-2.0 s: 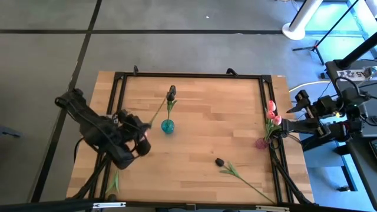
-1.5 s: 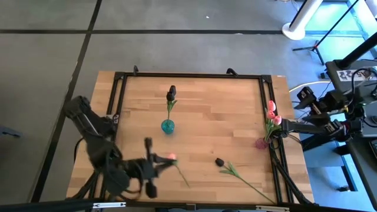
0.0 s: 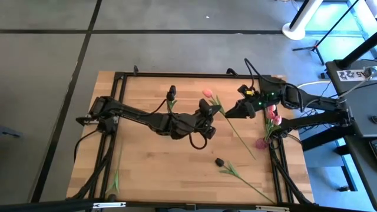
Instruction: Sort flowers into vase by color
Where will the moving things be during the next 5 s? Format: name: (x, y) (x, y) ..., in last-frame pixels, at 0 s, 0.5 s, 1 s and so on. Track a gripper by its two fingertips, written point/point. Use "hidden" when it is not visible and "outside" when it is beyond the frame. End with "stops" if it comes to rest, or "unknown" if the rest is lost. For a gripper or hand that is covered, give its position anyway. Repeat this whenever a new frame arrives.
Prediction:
pink tulip: (223, 113) (223, 112) (226, 108) (241, 111) (268, 121) (279, 128) (277, 132) (275, 136) (272, 136) (270, 137) (270, 139)
robot's left gripper: (220, 106)/(220, 107) (220, 108)/(220, 108) (217, 110)/(218, 114) (215, 136)/(216, 140) (211, 140)/(212, 143) (212, 141)/(212, 144) (211, 141)/(212, 144) (212, 142)/(212, 145) stops
robot's right gripper: (225, 117)/(225, 116) (221, 116)/(221, 115) (222, 114)/(222, 114) (243, 114)/(243, 114) (265, 120)/(265, 120) (277, 137)/(277, 137) (284, 140)/(283, 139) (276, 139)/(276, 139) (267, 138)/(267, 137) (272, 141)/(271, 140) (273, 143)/(272, 143)

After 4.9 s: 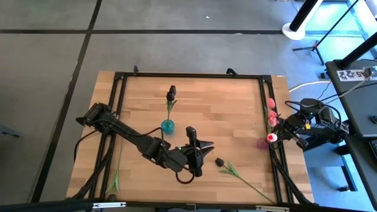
pink tulip: (269, 139) (273, 141) (265, 129) (257, 117) (249, 108) (243, 105) stops
bunch of pink tulips: (270, 121) (270, 121) (270, 115) (269, 110) (262, 105) (251, 104) stops
pink glass vase: (263, 143) (264, 144) (262, 143) (260, 141) (257, 138) (254, 135) stops
robot's left gripper: (213, 143)/(214, 147) (213, 143)/(214, 146) (214, 140)/(215, 144) (214, 140)/(215, 144) (214, 140)/(215, 144) (214, 140)/(215, 144) (211, 142)/(211, 146) (210, 146)/(210, 150) (207, 157)/(206, 160) stops
robot's right gripper: (272, 143)/(271, 142) (274, 145)/(272, 143) (277, 144)/(272, 140) (283, 144)/(278, 140) (281, 147)/(276, 143) (258, 131)/(256, 127) (245, 124)/(247, 121) (246, 127)/(253, 124) (249, 128)/(257, 126) (249, 128)/(257, 127) (249, 127)/(254, 126)

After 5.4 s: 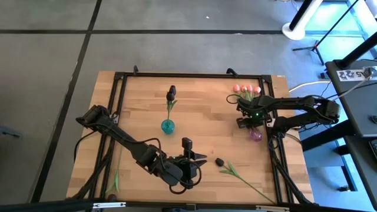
pink tulip: (243, 104) (243, 103) (241, 99) (240, 97) (236, 97) (232, 94) (234, 94) (237, 94) (232, 102) (228, 104) (229, 96)
bunch of pink tulips: (251, 103) (250, 101) (248, 96) (247, 95) (243, 95) (237, 91) (238, 90) (239, 88) (235, 95) (232, 96) (234, 89)
pink glass vase: (255, 133) (254, 130) (252, 124) (250, 123) (247, 123) (243, 122) (241, 124) (240, 125) (236, 130) (233, 130) (233, 122)
robot's left gripper: (207, 157)/(207, 160) (207, 157)/(207, 160) (207, 157)/(207, 160) (206, 156)/(206, 160) (206, 156)/(206, 160) (206, 154)/(206, 158) (211, 152)/(211, 155) (220, 149)/(220, 153) (225, 150)/(225, 154) (225, 149)/(225, 152) (223, 149)/(223, 152)
robot's right gripper: (249, 126)/(253, 125) (249, 122)/(253, 122) (246, 117)/(250, 116) (244, 114)/(248, 114) (242, 115)/(246, 114) (238, 114)/(242, 113) (233, 113)/(237, 111) (235, 118)/(238, 115) (233, 125)/(236, 122) (227, 127)/(230, 124) (228, 116)/(232, 114)

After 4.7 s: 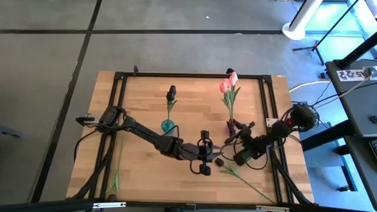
pink tulip: (227, 102) (230, 92) (229, 96) (227, 101) (229, 100) stops
bunch of pink tulips: (232, 94) (236, 86) (235, 88) (234, 90) (236, 90) (238, 90) stops
pink glass vase: (232, 128) (233, 118) stops
robot's left gripper: (224, 149)/(224, 153) (222, 149)/(222, 152) (221, 150)/(221, 153) (221, 150)/(221, 154) (221, 150)/(221, 154) (221, 150)/(221, 153) (220, 151)/(220, 154) (220, 151)/(220, 155) (219, 153)/(219, 156) (216, 165)/(216, 168) (205, 192)/(204, 196)
robot's right gripper: (227, 122)/(230, 120) (229, 111)/(233, 110) (229, 112)/(233, 111) (229, 113)/(233, 111) (228, 113)/(234, 111) (226, 115)/(235, 111) (228, 114)/(237, 109) (230, 114)/(239, 109) (231, 117)/(241, 110) (227, 157)/(230, 145) (224, 175)/(227, 167)

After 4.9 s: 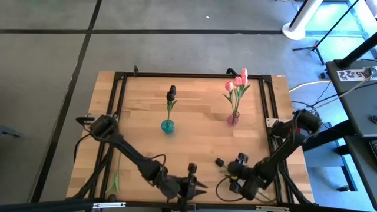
black tulip: (237, 175) (237, 175) (237, 175) (226, 175) (224, 176) (219, 173) (219, 171) (194, 152) (170, 132) (157, 108) (158, 110)
robot's left gripper: (208, 188)/(207, 192) (195, 206)/(194, 209) (188, 208)/(186, 211) (191, 194)/(190, 197) (204, 186)/(203, 194) (218, 166)/(218, 177) (217, 160)/(219, 166) (207, 160)/(208, 161) (177, 128)/(178, 128) (162, 107)/(162, 107) (163, 111)/(163, 111)
robot's right gripper: (224, 176)/(227, 166) (222, 170)/(225, 166) (222, 167)/(223, 165) (212, 163)/(212, 163) (210, 163)/(211, 163) (207, 161)/(207, 160) (208, 159)/(208, 159) (206, 171)/(211, 163) (221, 185)/(226, 174) (217, 182)/(223, 171) (217, 182)/(223, 171)

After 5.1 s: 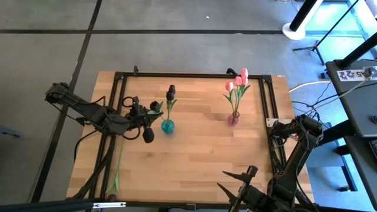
black tulip: (158, 110) (161, 112) (161, 118) (159, 127) (156, 127) stops
black tulip: (116, 178) (116, 178) (116, 178) (116, 178) (116, 178) (116, 178) (116, 178) (116, 178) (116, 178) (117, 179) (137, 184)
robot's left gripper: (163, 112)/(163, 112) (165, 112)/(165, 112) (168, 115)/(169, 117) (155, 119)/(157, 125) (141, 124)/(143, 129) (119, 148)/(122, 151) (112, 162)/(115, 166) (114, 169)/(118, 173) (114, 172)/(117, 176) (117, 173)/(117, 173) (145, 181)/(145, 181)
robot's right gripper: (217, 182)/(223, 172) (217, 183)/(223, 172) (216, 184)/(222, 173) (216, 186)/(221, 175) (216, 186)/(220, 175) (216, 185)/(221, 174) (212, 183)/(217, 172) (212, 182)/(217, 171) (212, 182)/(217, 171) (212, 182)/(217, 171) (211, 187)/(215, 175)

